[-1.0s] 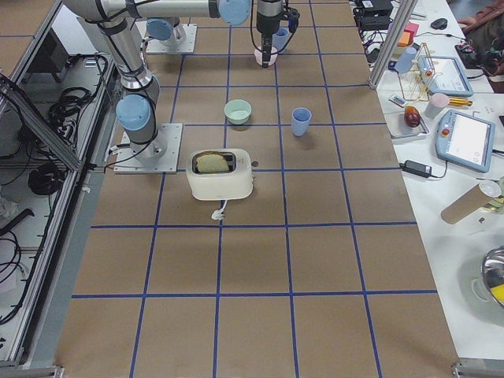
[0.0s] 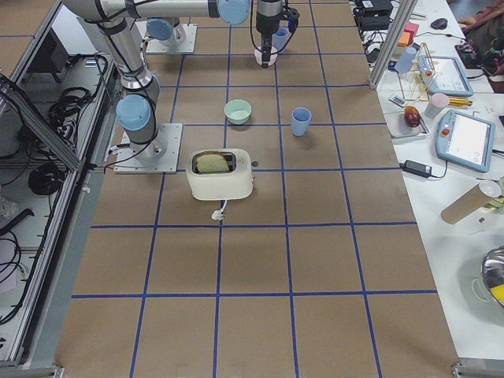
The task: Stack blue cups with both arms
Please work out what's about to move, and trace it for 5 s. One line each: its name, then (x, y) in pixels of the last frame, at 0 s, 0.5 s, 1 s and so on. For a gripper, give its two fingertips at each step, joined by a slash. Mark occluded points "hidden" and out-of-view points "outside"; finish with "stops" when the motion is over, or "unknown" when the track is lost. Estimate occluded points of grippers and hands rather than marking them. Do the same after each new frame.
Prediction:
blue cup: (301, 121) (301, 121) (301, 121) (301, 121) (301, 121) (301, 121) (301, 121) (301, 121) (301, 121) (301, 121) (301, 111)
blue cup: (280, 39) (280, 39) (280, 39) hidden hidden hidden (308, 49) (309, 57) (310, 66) (311, 75) hidden
left gripper: (265, 68)/(266, 57) (265, 68)/(266, 58) (265, 68)/(266, 58) (276, 78)/(276, 68) (289, 91)/(289, 80) (302, 104)/(301, 93) (310, 128)/(308, 116) (309, 131)/(307, 120) (306, 132)/(306, 122) (303, 132)/(304, 124) (302, 120)/(304, 114)
right gripper: outside outside (282, 35)/(280, 30) outside outside outside (311, 45)/(309, 39) (311, 48)/(307, 40) (311, 51)/(306, 40) (310, 54)/(304, 41) (279, 21)/(277, 12)

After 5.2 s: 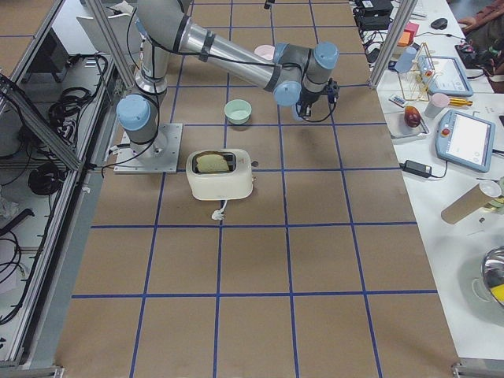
blue cup: (301, 107) (308, 68) (312, 52) (313, 53) (313, 58) (313, 62) (313, 64) (313, 67) stops
left gripper: (302, 116)/(304, 109) (307, 73)/(309, 67) (310, 60)/(312, 53) (311, 60)/(313, 54) (311, 63)/(313, 57) (310, 65)/(313, 60) (307, 66)/(310, 59) (303, 67)/(306, 58) (297, 67)/(299, 57) (276, 67)/(277, 57) (272, 69)/(274, 59)

